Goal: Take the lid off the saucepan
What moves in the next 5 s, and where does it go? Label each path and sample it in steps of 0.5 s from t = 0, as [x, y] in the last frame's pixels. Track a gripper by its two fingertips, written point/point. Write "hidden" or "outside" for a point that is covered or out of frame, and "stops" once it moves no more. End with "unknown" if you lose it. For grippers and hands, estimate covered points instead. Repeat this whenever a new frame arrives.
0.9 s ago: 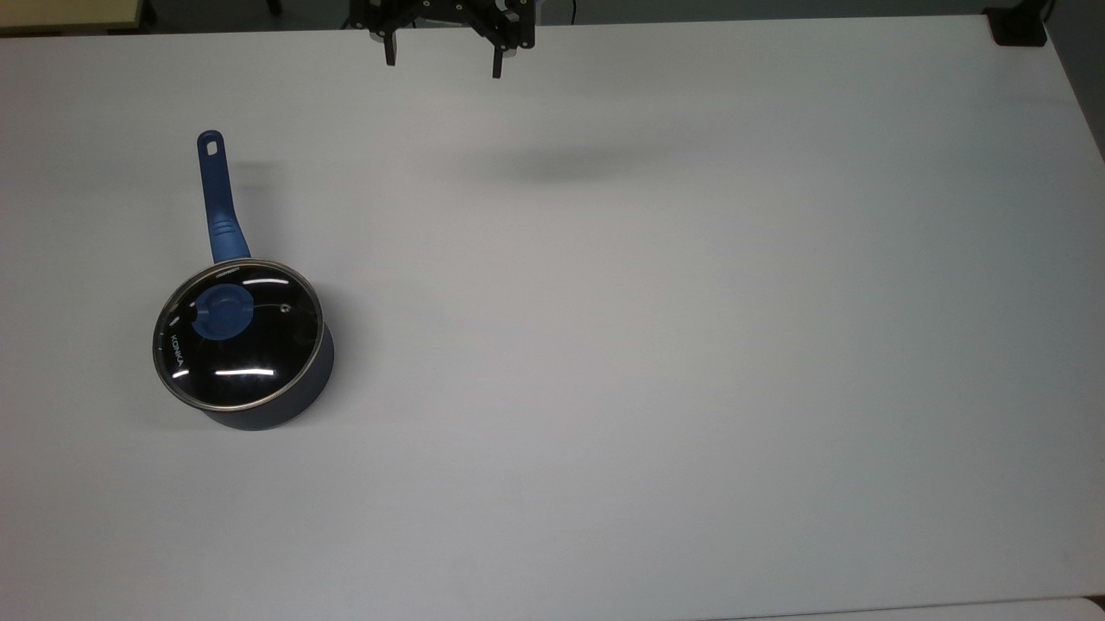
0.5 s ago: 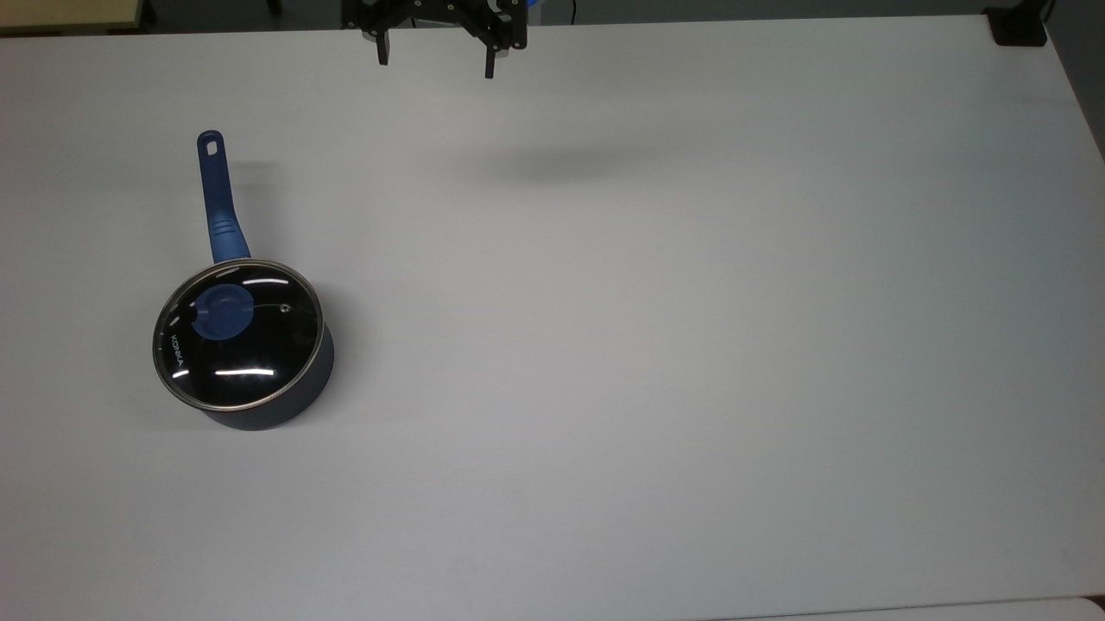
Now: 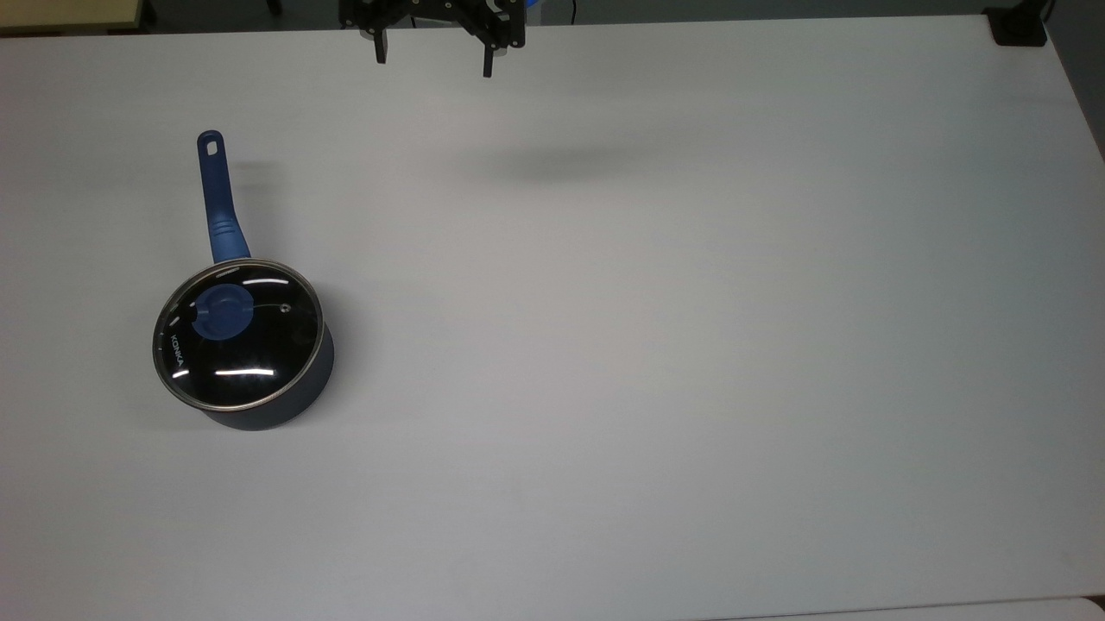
glass lid with blue knob: [237, 331] [237, 331] [237, 331] [237, 331] [237, 331] [237, 331] [237, 331] [237, 331] [238, 329] [239, 315] [271, 274]
gripper: [387, 57]/[483, 70] [376, 58]/[472, 71] [313, 84]/[410, 103] [220, 155]/[316, 173] [180, 238]/[271, 256] [178, 281]/[268, 284] [181, 316]/[266, 319] [189, 322]/[263, 325] [192, 324]/[260, 325] [202, 309]/[258, 309] [223, 271]/[283, 268]

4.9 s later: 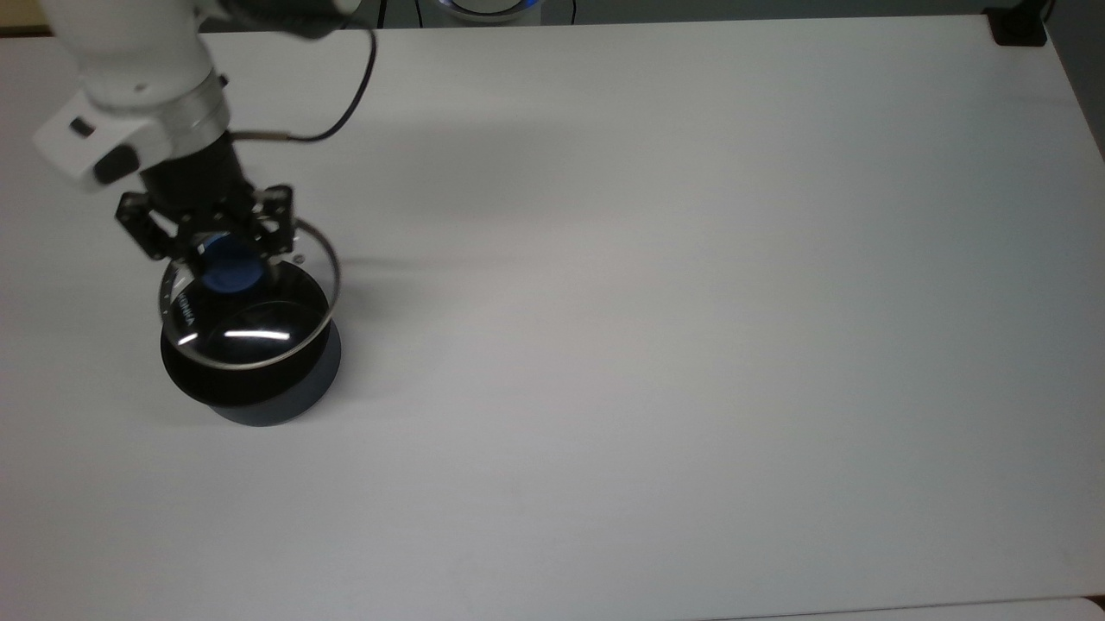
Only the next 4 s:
glass lid with blue knob: [247, 286] [360, 228] [467, 204] [503, 214] [505, 228] [502, 238] stops
gripper: [206, 282]/[266, 280] [322, 224]/[382, 215] [449, 202]/[500, 190] [486, 215]/[532, 204] [489, 227]/[534, 216] [479, 232]/[526, 222] [458, 211]/[533, 198] [415, 93]/[508, 99] unknown

